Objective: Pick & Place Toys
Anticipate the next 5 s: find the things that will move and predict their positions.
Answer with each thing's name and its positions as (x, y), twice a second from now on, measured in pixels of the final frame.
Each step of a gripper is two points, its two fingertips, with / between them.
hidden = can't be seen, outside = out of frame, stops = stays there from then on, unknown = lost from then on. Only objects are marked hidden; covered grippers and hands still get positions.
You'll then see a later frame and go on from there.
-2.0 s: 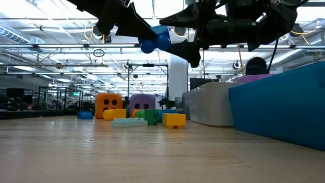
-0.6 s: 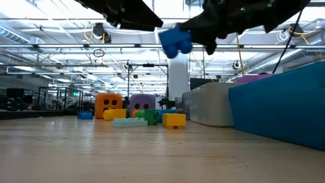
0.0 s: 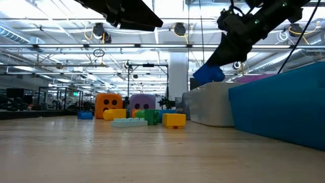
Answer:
blue two-stud block: (209, 76) (208, 85) (205, 84) (206, 90) stops
pale mint flat brick: (129, 123) (129, 123) (129, 123) (129, 123) (129, 123) (129, 123) (134, 93) (145, 48) (152, 45) (153, 45) (154, 47)
robot's left gripper: (156, 28)/(163, 23) (156, 28)/(163, 23) (155, 30)/(162, 24) (150, 44)/(155, 37) (133, 116)/(141, 117) (121, 137)/(126, 140) (134, 96)/(134, 97) (158, 35)/(158, 41) (160, 40)/(160, 46) (160, 38)/(161, 44) (160, 37)/(163, 43)
robot's right gripper: (213, 61)/(215, 63) (213, 71)/(215, 74) (207, 64)/(210, 69) (202, 57)/(206, 65) (200, 54)/(204, 62) (200, 54)/(204, 62) (200, 53)/(203, 62) (192, 39)/(195, 52) (172, 31)/(173, 49) (161, 41)/(164, 55) (164, 44)/(164, 45)

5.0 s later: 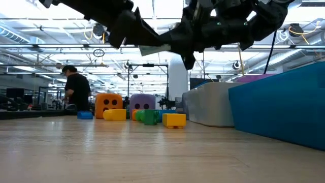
pale mint flat brick: (154, 47) (185, 49) hidden hidden hidden hidden hidden hidden hidden hidden hidden
light green round-stud block: (147, 116) (147, 116) (147, 116) (147, 116) (147, 116) (149, 116) (142, 116) (128, 116) (116, 116) (114, 116) (113, 116)
robot's left gripper: (160, 37)/(163, 43) (152, 20)/(158, 17) (147, 37)/(152, 34) (149, 40)/(154, 36) (149, 49)/(155, 41) (143, 99)/(156, 95) (140, 111)/(147, 103) (131, 97)/(128, 94) (129, 119)/(120, 126) (130, 118)/(132, 118) (114, 123)/(109, 126)
robot's right gripper: (164, 44)/(164, 45) (188, 42)/(188, 43) (221, 70)/(221, 71) (220, 79)/(222, 80) (209, 69)/(214, 72) stops

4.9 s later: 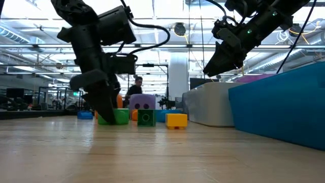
light green round-stud block: (113, 116) (114, 116) (139, 90) (155, 68) (160, 60) (160, 58) (168, 49) (183, 42) (206, 59) (216, 82) hidden
robot's left gripper: (117, 122)/(112, 125) (113, 122)/(112, 125) (132, 107)/(133, 106) (157, 73)/(160, 65) (162, 69)/(165, 60) (163, 68)/(165, 59) (162, 40)/(167, 26) (152, 27)/(155, 16) (129, 47)/(133, 40) (126, 55)/(132, 47) (128, 53)/(133, 42)
robot's right gripper: (209, 69)/(214, 72) (209, 69)/(214, 72) (207, 66)/(211, 70) (195, 59)/(189, 56) (172, 67)/(168, 54) (170, 60)/(168, 54) (170, 54)/(169, 49) (190, 43)/(189, 43) (213, 57)/(214, 59) (223, 78)/(225, 80) (213, 66)/(216, 70)

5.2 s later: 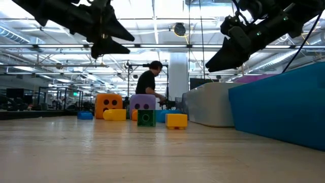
dark green square brick: (147, 118) (147, 118) (147, 118) (148, 104) (160, 44) (162, 32) (162, 30) (161, 30) (159, 31) (157, 32) (179, 43)
robot's left gripper: (131, 52)/(135, 40) (145, 87)/(143, 84) (152, 115)/(147, 118) (153, 107)/(151, 108) (162, 41)/(162, 36) (164, 31)/(164, 25) (164, 30)/(164, 22) (164, 31)/(164, 22) (164, 31)/(164, 21) (166, 18)/(165, 0) outside
robot's right gripper: (211, 63)/(214, 68) (208, 54)/(209, 61) (207, 53)/(209, 61) (207, 53)/(209, 61) (203, 38)/(201, 48) (184, 33)/(181, 37) (165, 38)/(167, 30) (165, 35)/(167, 27) (165, 35)/(167, 29) (165, 35)/(167, 31) (177, 29)/(180, 26)

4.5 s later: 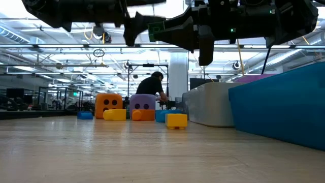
dark green square brick: (157, 32) (179, 43) (202, 55) (202, 85) hidden hidden hidden hidden hidden hidden hidden
yellow rectangular brick: (176, 121) (176, 121) (176, 121) (176, 121) (176, 121) (176, 119) (177, 113) (190, 120) (192, 120) (184, 120) (159, 120)
robot's left gripper: (166, 18)/(165, 0) outside (166, 4)/outside (165, 15)/outside (162, 40)/(165, 26) (168, 69)/(164, 49) (164, 127)/(163, 113) (157, 120)/(155, 114) (189, 104)/(193, 101) (183, 123)/(186, 124) (156, 107)/(155, 104)
robot's right gripper: (165, 35)/(167, 31) (177, 29)/(180, 26) (204, 49)/(205, 50) (209, 75)/(211, 76) (202, 68)/(207, 71) stops

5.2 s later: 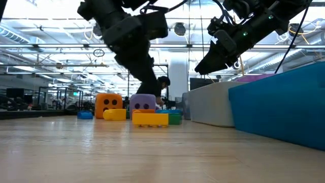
yellow rectangular brick: (150, 120) (150, 119) (150, 118) (158, 88) (165, 67) (167, 65) (167, 64) (185, 68) (215, 73) (233, 77) hidden
robot's left gripper: (161, 91)/(159, 87) (150, 123)/(146, 127) (147, 125)/(145, 128) (154, 95)/(155, 95) (167, 72)/(169, 71) (170, 70)/(172, 68) (169, 70)/(171, 68) (172, 67)/(175, 62) stops
robot's right gripper: (201, 67)/(206, 71) (201, 67)/(206, 71) (201, 67)/(206, 71) (201, 66)/(205, 70) (188, 49)/(185, 57) (178, 63)/(176, 68) (177, 64)/(176, 66) (183, 58)/(182, 59) (220, 64)/(219, 66) (235, 74)/(234, 76) (220, 65)/(219, 69)

